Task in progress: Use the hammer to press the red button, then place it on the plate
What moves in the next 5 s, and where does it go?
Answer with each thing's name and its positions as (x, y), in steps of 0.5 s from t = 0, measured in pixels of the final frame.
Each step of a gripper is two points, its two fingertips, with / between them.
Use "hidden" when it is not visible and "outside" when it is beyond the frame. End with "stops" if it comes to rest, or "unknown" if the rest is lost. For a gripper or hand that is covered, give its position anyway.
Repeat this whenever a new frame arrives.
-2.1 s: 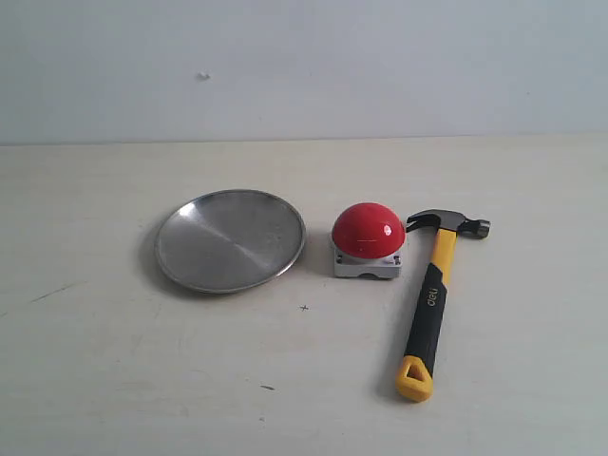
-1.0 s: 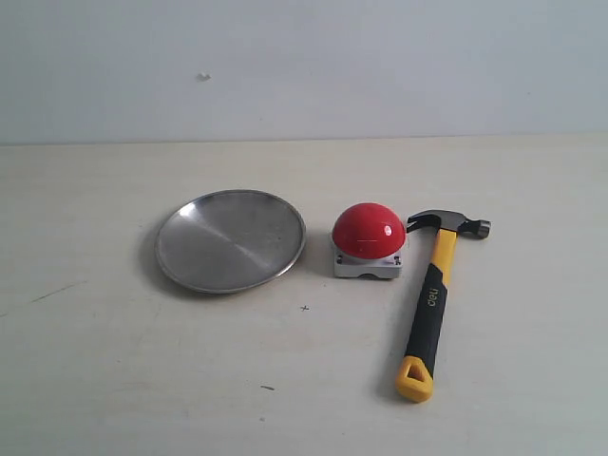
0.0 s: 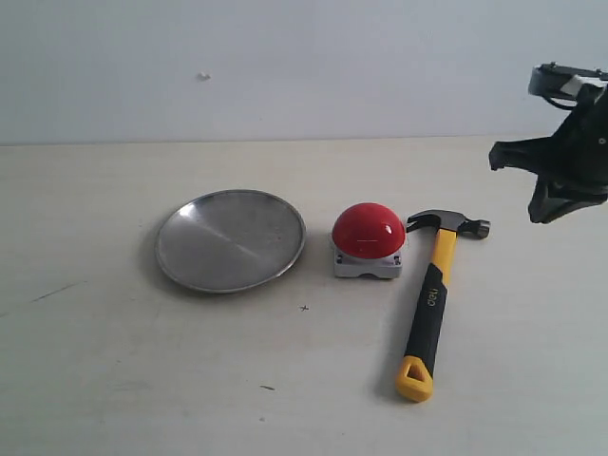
yellow and black hammer: (433, 300) (433, 300) (433, 300) (433, 300) (433, 300) (433, 300) (433, 300) (438, 301) (443, 302) (448, 304) (465, 307)
robot's right gripper: (531, 216)/(537, 217) (466, 231)/(506, 236) (432, 237)/(478, 248) (430, 233)/(474, 248) (428, 233)/(471, 248) (427, 237)/(469, 252) (427, 243)/(469, 257) (435, 248)/(459, 254) (429, 244)/(464, 253) (434, 244)/(458, 249) (450, 237)/(476, 240)

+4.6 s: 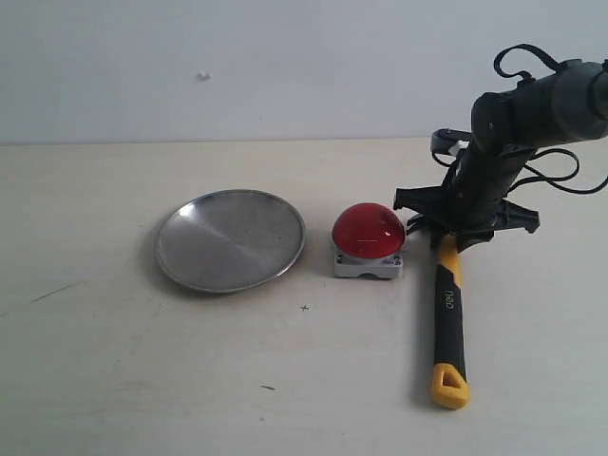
yellow and black hammer: (449, 304) (469, 308) (488, 312) (450, 274) (398, 226) (359, 209) (339, 238) (307, 272) (305, 276) (313, 274) (321, 272)
robot's left gripper: outside outside outside outside outside outside outside outside outside (120, 192)/(121, 192) (177, 232)/(193, 249)
robot's right gripper: (434, 245)/(458, 249) (454, 227)/(480, 229) (449, 225)/(475, 227) (465, 180)/(487, 189) (421, 124)/(433, 141) (412, 130)/(420, 149) (410, 142)/(418, 160) (341, 172)/(352, 185) (344, 177)/(357, 188) (346, 178)/(359, 189) (354, 181)/(369, 193)

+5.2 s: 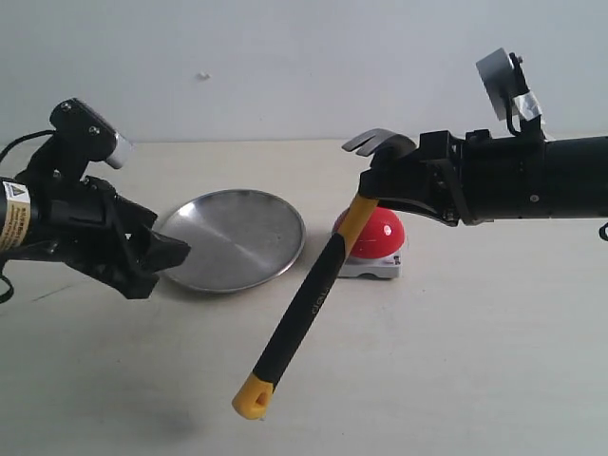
yellow and black hammer: (324, 271) (328, 269) (328, 269) (329, 269) (329, 269) (333, 271) (333, 272) (333, 271) (333, 270) (337, 269) (344, 267)
robot's left gripper: (158, 222)/(190, 256) (89, 297)/(123, 324) (240, 276)/(260, 310) (269, 282)/(285, 319) (287, 307)/(300, 344) (315, 326)/(329, 364) (319, 324)/(336, 356) (314, 330)/(334, 357) (319, 335)/(339, 361) (326, 331)/(338, 344) (327, 319)/(340, 331)
robot's right gripper: (356, 182)/(371, 193) (360, 183)/(375, 194) (361, 183)/(377, 195) (362, 183)/(378, 195) (363, 183)/(379, 195) (363, 184)/(379, 195) (363, 184)/(379, 195) (363, 184)/(379, 195) (363, 184)/(379, 195) (366, 182)/(382, 195) (370, 175)/(400, 202)

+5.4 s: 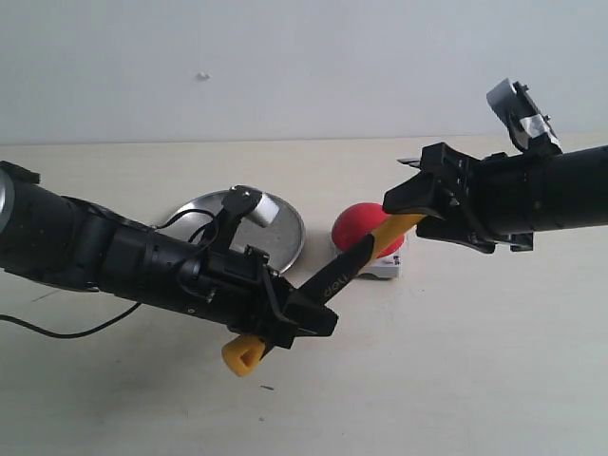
yellow and black hammer: (350, 265) (348, 274) (347, 273) (349, 259) (344, 248) (343, 248) (344, 248) (326, 211) (293, 180) (228, 217) (273, 225)
robot's left gripper: (328, 317)/(340, 327) (327, 322)/(340, 332) (327, 322)/(340, 332) (329, 306)/(342, 316) (325, 295)/(339, 304) (325, 294)/(339, 303) (326, 295)/(340, 304) (302, 276)/(318, 285) (272, 216)/(293, 220) (206, 264)/(230, 273) (269, 270)/(297, 278)
robot's right gripper: (381, 203)/(415, 228) (383, 241)/(419, 262) (504, 194)/(505, 194) outside outside outside outside stops

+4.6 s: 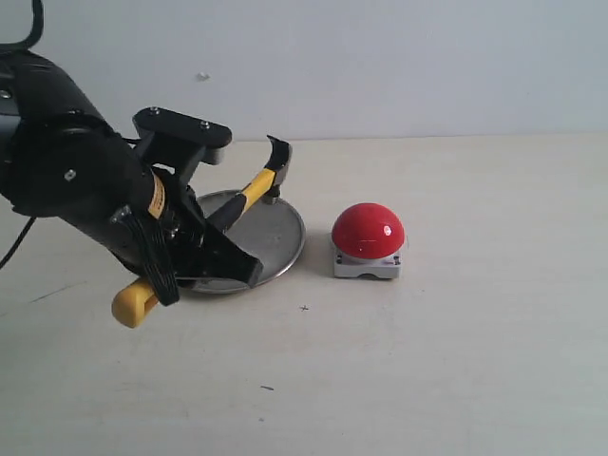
yellow and black hammer: (214, 227) (288, 224) (331, 228) (342, 122) (341, 257) (379, 144) (320, 128) (214, 160) (199, 191) (197, 211) (204, 230)
robot's left gripper: (192, 268)/(217, 277) (286, 264)/(315, 271) (320, 274)/(350, 279) (333, 172)/(366, 175) (331, 287)/(360, 294) (383, 224)/(414, 228) (345, 150)/(372, 143) (231, 203)/(247, 192) (232, 220)/(244, 207) (212, 248)/(224, 233) (224, 259)/(234, 244)

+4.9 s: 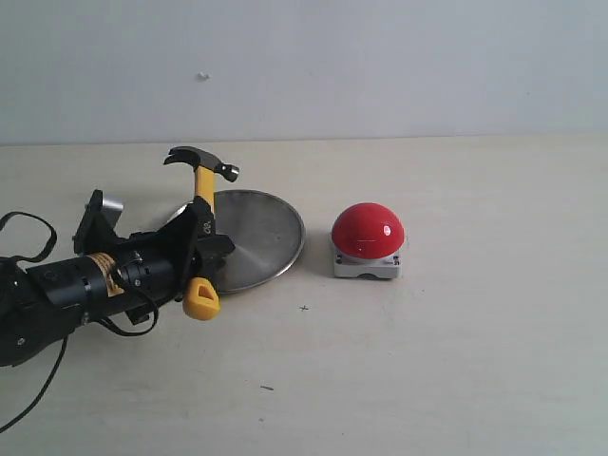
yellow and black hammer: (202, 229) (213, 233) (215, 233) (218, 233) (224, 233) (235, 230) (242, 230) stops
robot's left gripper: (222, 258)/(232, 243) (230, 261)/(241, 247) (232, 264)/(242, 249) (236, 262)/(247, 248) (239, 265)/(250, 250) (249, 269)/(269, 245) (254, 278)/(273, 256) (261, 215)/(275, 203) (298, 223)/(298, 223) (312, 263)/(313, 263) (309, 282)/(309, 282)

